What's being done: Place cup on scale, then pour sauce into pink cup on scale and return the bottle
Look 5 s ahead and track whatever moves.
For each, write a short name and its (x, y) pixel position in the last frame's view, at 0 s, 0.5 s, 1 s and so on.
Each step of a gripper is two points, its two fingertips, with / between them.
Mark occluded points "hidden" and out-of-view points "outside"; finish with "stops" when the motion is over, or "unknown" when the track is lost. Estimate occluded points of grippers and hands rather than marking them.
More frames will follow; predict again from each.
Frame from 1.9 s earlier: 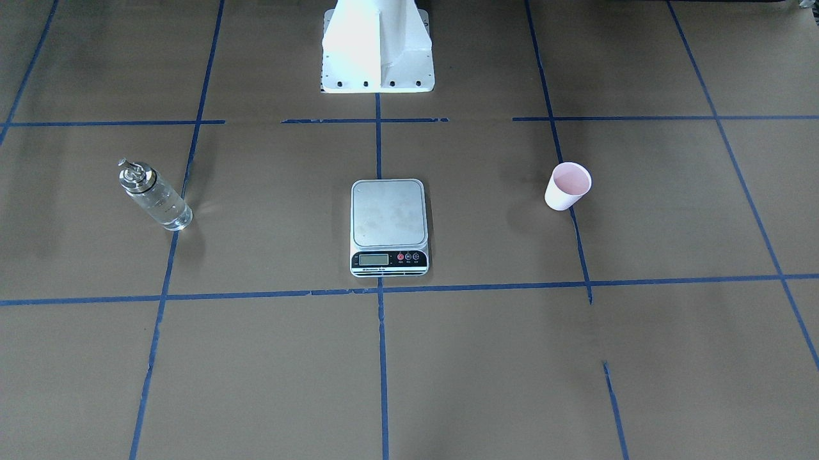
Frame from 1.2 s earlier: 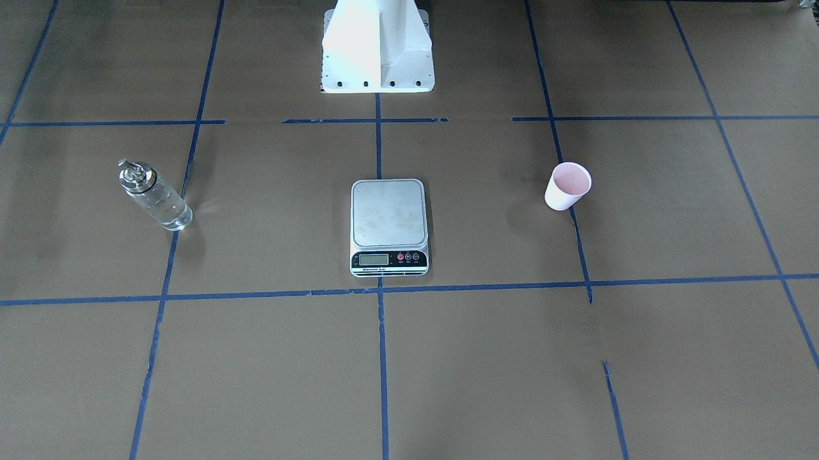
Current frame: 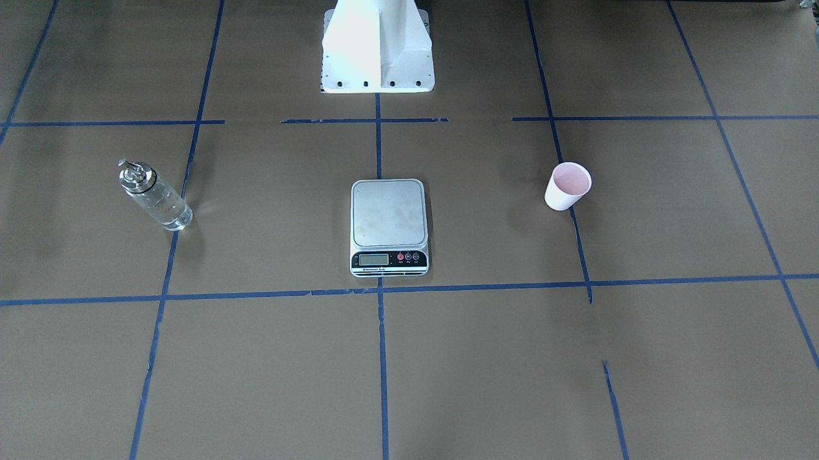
pink cup: (567, 187) (567, 187) (567, 187) (567, 187) (567, 187) (567, 187) (567, 187) (566, 186) (565, 184) (563, 182) (517, 185)
robot's left gripper: outside/(814, 170) outside/(809, 165) outside/(790, 165) (798, 180)/(746, 164) (788, 180)/(737, 164) (746, 178)/(699, 164) (619, 167)/(581, 161) (592, 166)/(564, 164) (592, 174)/(571, 174) (579, 175)/(578, 175) (555, 175)/(554, 175)

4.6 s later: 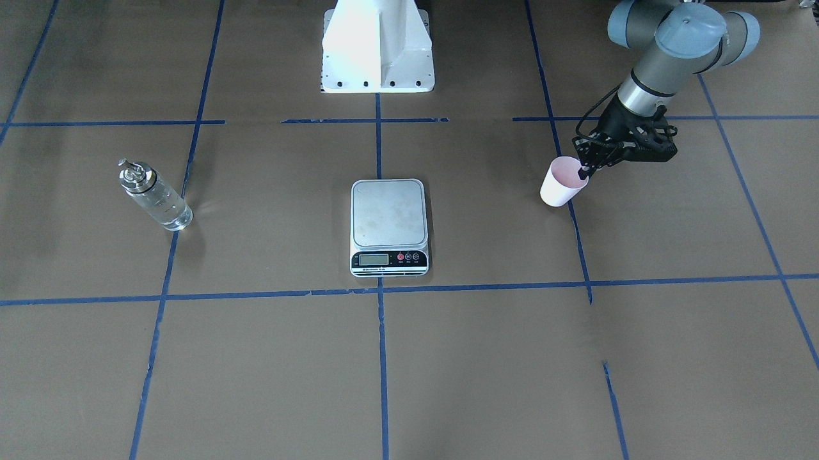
pink cup: (563, 181) (498, 186) (432, 191) (400, 196) stops
robot's left gripper: (577, 173)/(576, 173) (533, 178)/(532, 178) (451, 178)/(449, 178) (414, 186)/(413, 187) (411, 189)/(410, 189) (411, 189)/(407, 189) (428, 191)/(407, 191) (492, 170)/(441, 161) (629, 156)/(576, 142) outside/(764, 162) outside

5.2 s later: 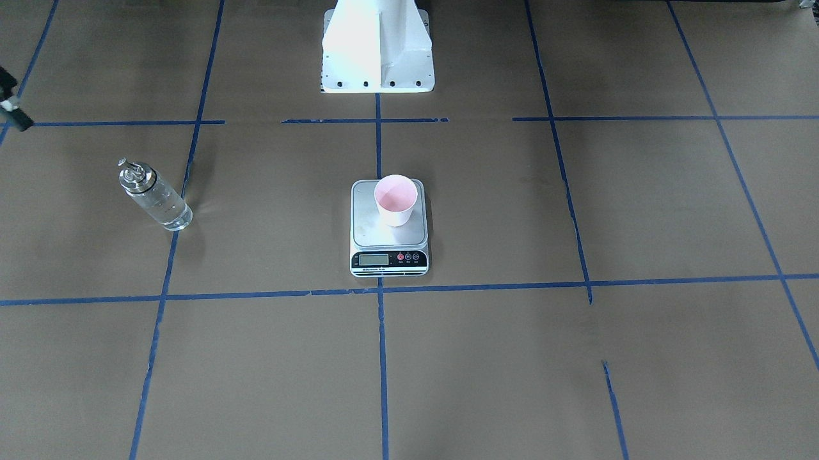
robot's right gripper: (34, 128)/outside (151, 147)/(101, 162) (160, 155)/(108, 163) (155, 164)/(102, 168) (164, 176)/(111, 178) (177, 185)/(125, 187) (176, 196)/(126, 198) (183, 200)/(133, 201) (184, 205)/(137, 206) (177, 209)/(142, 210) (178, 201)/(141, 204)

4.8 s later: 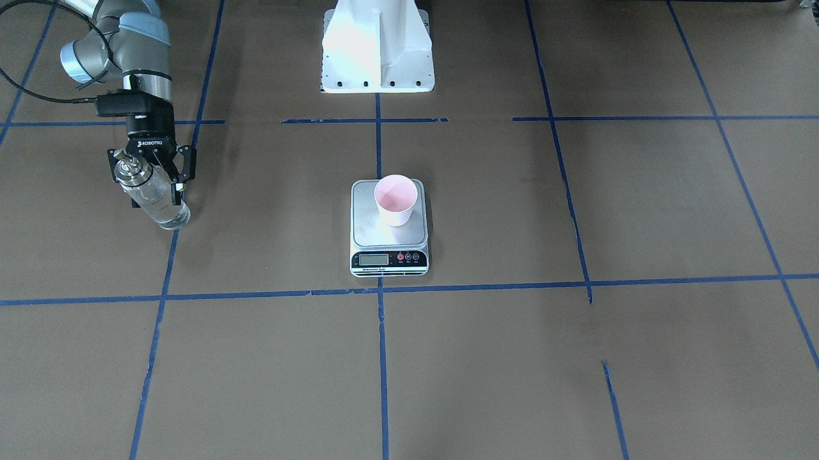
clear glass bottle with metal spout: (152, 193) (177, 188) (202, 183) (234, 182) (272, 185) (297, 187) (309, 190) (308, 198) (307, 207) stops
robot's right gripper: (176, 205)/(141, 207) (193, 197)/(155, 200) (237, 191)/(198, 196) (244, 198)/(205, 202) (290, 202)/(253, 202) (317, 198)/(287, 190) (316, 205)/(296, 197) (312, 218)/(295, 209) (308, 222)/(296, 211) (303, 224)/(296, 211) (300, 223)/(296, 208)

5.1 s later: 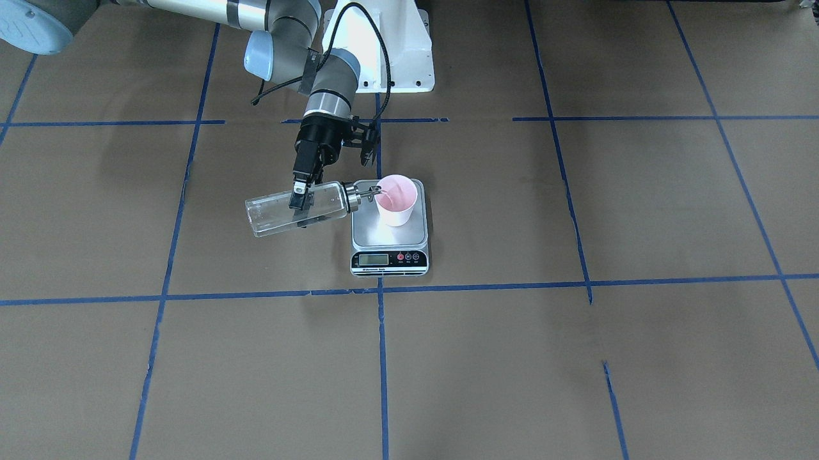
clear glass bottle with metal spout: (305, 208) (304, 208) (303, 207) (303, 207) (304, 206) (311, 202) (318, 197) (309, 194) (281, 193) (253, 194) (224, 202)
robot's right gripper: (300, 223)/(296, 207) (298, 222)/(296, 206) (298, 222)/(296, 206) (299, 222)/(297, 206) (299, 222)/(297, 206) (308, 213)/(301, 196) (317, 209)/(301, 196) (341, 201)/(313, 197) (332, 192)/(297, 195) (266, 210)/(228, 215) (218, 220)/(180, 223)

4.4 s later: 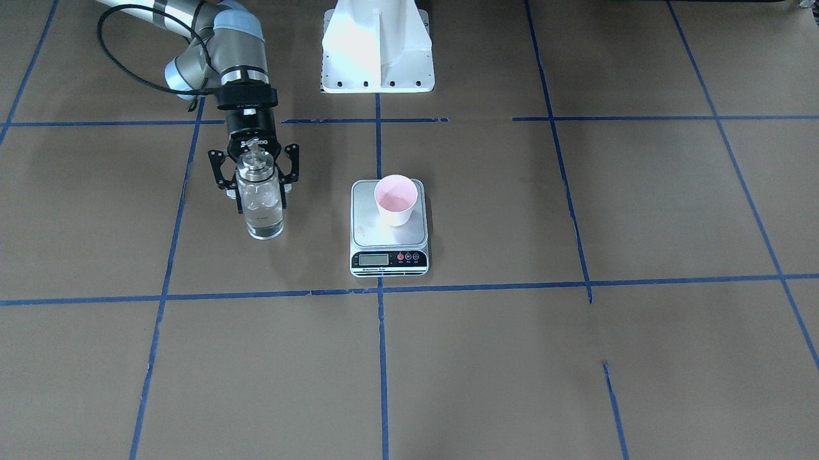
clear glass bottle with metal spout: (260, 192) (231, 200) (203, 209) (182, 215) (181, 214) (179, 214) (173, 214) stops
robot's right gripper: (287, 205)/(250, 209) (224, 218)/(186, 222) (207, 225)/(170, 228) (205, 227)/(169, 230) (203, 226)/(168, 229) (200, 224)/(165, 227) (200, 218)/(151, 223) (196, 216)/(146, 220) (188, 203)/(136, 208) (183, 172)/(127, 176) (150, 159)/(91, 163)

